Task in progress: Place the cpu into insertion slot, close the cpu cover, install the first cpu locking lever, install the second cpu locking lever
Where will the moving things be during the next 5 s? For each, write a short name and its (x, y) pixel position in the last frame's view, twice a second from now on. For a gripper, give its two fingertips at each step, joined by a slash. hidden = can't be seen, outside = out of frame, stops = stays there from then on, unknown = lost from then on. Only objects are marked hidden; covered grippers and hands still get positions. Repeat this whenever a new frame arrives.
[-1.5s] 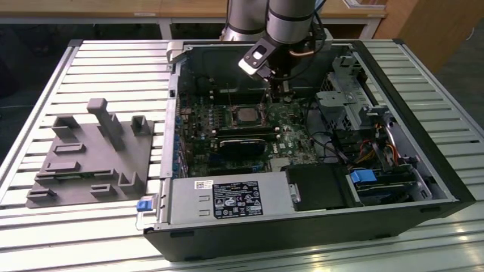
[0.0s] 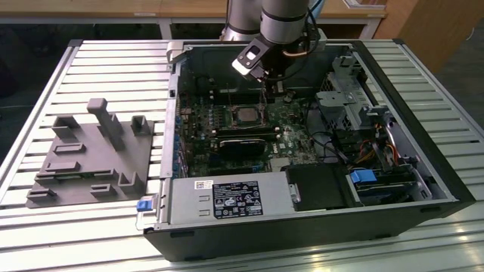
metal cpu socket cover: (262, 105) (259, 107) (255, 110) (252, 112) (248, 114) stops
gripper: (269, 107)/(269, 107) (267, 107)/(267, 107) (266, 108)/(266, 107) (263, 108)/(263, 108) (262, 109)/(262, 109) (258, 109)/(258, 109) (255, 109)/(255, 109) (252, 109)/(252, 109) stops

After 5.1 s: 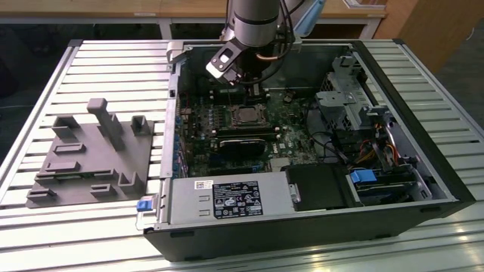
gripper: (250, 110)/(250, 109) (250, 109)/(250, 109) (250, 107)/(250, 107) (250, 103)/(250, 103) (251, 99)/(251, 99) stops

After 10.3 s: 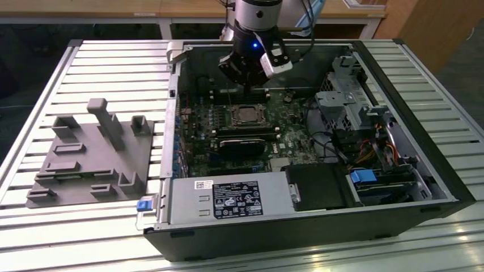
gripper: (246, 101)/(246, 101) (247, 101)/(247, 101) (248, 101)/(248, 101) (247, 101)/(247, 101) (246, 101)/(245, 101) (242, 101)/(242, 101) (238, 101)/(238, 101) (237, 101)/(237, 101) (234, 101)/(234, 101) (230, 101)/(229, 101) (227, 101)/(227, 101)

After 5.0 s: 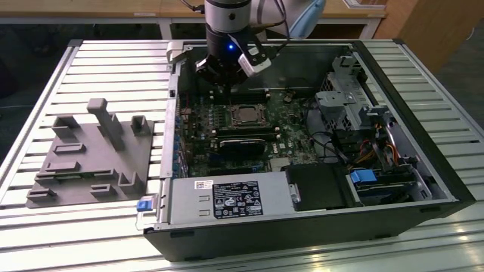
thin metal cpu locking lever: (229, 95) (229, 95) (229, 95) (229, 95) (229, 95) (230, 95) (233, 96) (237, 98) stops
gripper: (227, 101)/(227, 101) (225, 100)/(225, 101) (224, 99)/(224, 99) (224, 97)/(223, 98) (224, 97)/(223, 97) (224, 96)/(224, 96) (228, 95)/(228, 95) (235, 95)/(235, 95) (241, 95)/(241, 95) stops

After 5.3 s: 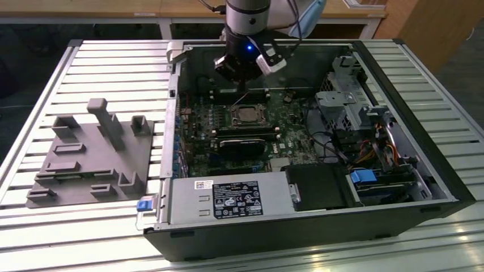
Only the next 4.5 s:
gripper: (241, 95)/(241, 95) (241, 96)/(241, 96) (242, 97)/(242, 97) (244, 98)/(244, 98) (246, 98)/(245, 98) (248, 99)/(248, 99) (250, 101)/(250, 101) (251, 102)/(251, 102) stops

